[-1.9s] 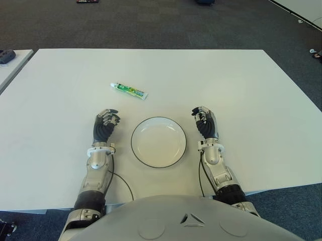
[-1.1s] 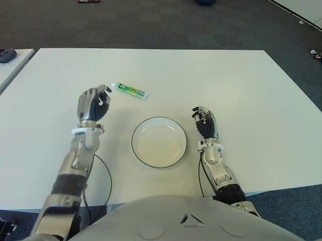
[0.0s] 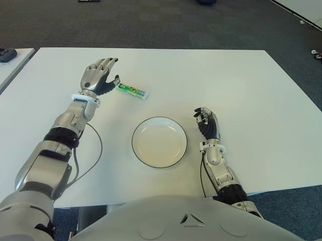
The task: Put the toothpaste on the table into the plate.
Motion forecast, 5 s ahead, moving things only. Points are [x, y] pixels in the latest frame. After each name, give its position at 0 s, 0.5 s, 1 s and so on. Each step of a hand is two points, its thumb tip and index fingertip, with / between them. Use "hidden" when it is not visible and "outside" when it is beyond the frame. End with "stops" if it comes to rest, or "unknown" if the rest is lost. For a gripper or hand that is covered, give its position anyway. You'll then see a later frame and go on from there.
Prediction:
green toothpaste tube: [129, 90] [129, 90] [129, 90] [130, 90] [130, 89] [130, 89] [130, 88] [129, 88] [129, 88] [126, 92] [124, 95]
left robot hand: [118, 76]/[118, 59] [122, 75]/[124, 60] [124, 86]/[128, 71] [125, 94]/[129, 79] [125, 99]/[130, 85] [124, 104]/[130, 91] [127, 103]/[131, 91] [129, 101]/[132, 89] [129, 100]/[131, 91] [126, 105]/[130, 97] [123, 110]/[131, 104]

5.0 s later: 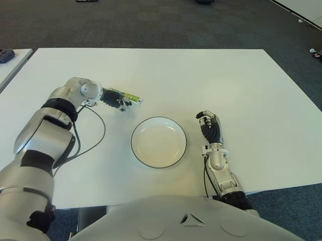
left robot hand: [123, 110]/[131, 104] [115, 125]/[128, 120] [110, 118]/[125, 118] [115, 98]/[126, 92] [122, 87]/[129, 77] [128, 93]/[134, 80] [129, 100]/[137, 87] [129, 104]/[137, 91] [128, 107]/[136, 95] [125, 107]/[133, 95] [124, 107]/[131, 95]

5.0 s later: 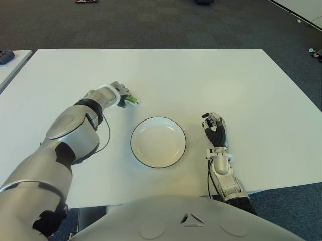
green toothpaste tube: [122, 97] [121, 97] [120, 100] [120, 102] [120, 102] [120, 102] [118, 102] [117, 102] [116, 102] [114, 104] [113, 106]
left robot hand: [124, 107]/[131, 95] [125, 106]/[130, 95] [122, 101]/[125, 94] [123, 100]/[125, 93] [122, 102]/[125, 93] [120, 103]/[126, 94] [118, 105]/[125, 95] [116, 106]/[124, 95] [115, 106]/[123, 95] [114, 105]/[119, 96] [113, 105]/[117, 95]
right robot hand: [204, 123]/[202, 117] [207, 123]/[204, 116] stops

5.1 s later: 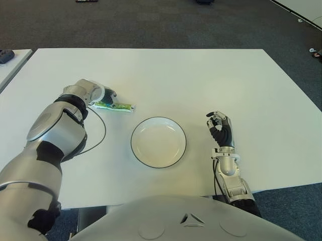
green toothpaste tube: [113, 106] [113, 106] [113, 106] [112, 107] [110, 106] [108, 105] [107, 105] [109, 105] [107, 106] [106, 110] [105, 112]
left robot hand: [113, 105]/[116, 95] [111, 104]/[115, 95] [110, 104]/[114, 96] [110, 106]/[115, 98] [108, 108]/[115, 99] [108, 108]/[116, 98] [110, 107]/[118, 96] [111, 108]/[119, 98] [111, 107]/[119, 97] [108, 106]/[113, 98] [105, 100]/[107, 90]

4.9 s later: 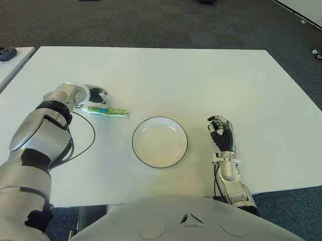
green toothpaste tube: [105, 112] [105, 112] [105, 112] [105, 112] [105, 112] [106, 112] [106, 113] [107, 110] [106, 105] stops
left robot hand: [105, 103]/[107, 93] [104, 86]/[106, 76] [102, 79]/[104, 69] [101, 89]/[105, 80] [103, 104]/[109, 95] [104, 117]/[111, 106] [106, 122]/[113, 109] [109, 119]/[114, 106] [110, 112]/[112, 100] [110, 110]/[111, 98] [110, 109]/[111, 97]

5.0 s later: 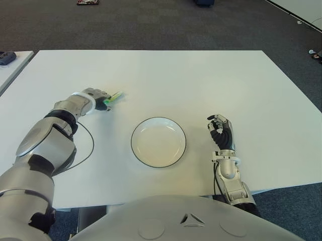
green toothpaste tube: [105, 102] [106, 102] [105, 101] [101, 100] [100, 100] [102, 100] [102, 100] [102, 100] [103, 99] [107, 91] [113, 77]
left robot hand: [110, 109]/[111, 97] [111, 108]/[111, 96] [111, 106]/[110, 96] [107, 102]/[106, 95] [105, 103]/[106, 95] [105, 103]/[106, 95] [105, 103]/[107, 95] [106, 103]/[107, 94] [106, 101]/[107, 93] [111, 90]/[112, 84] [115, 75]/[118, 69]

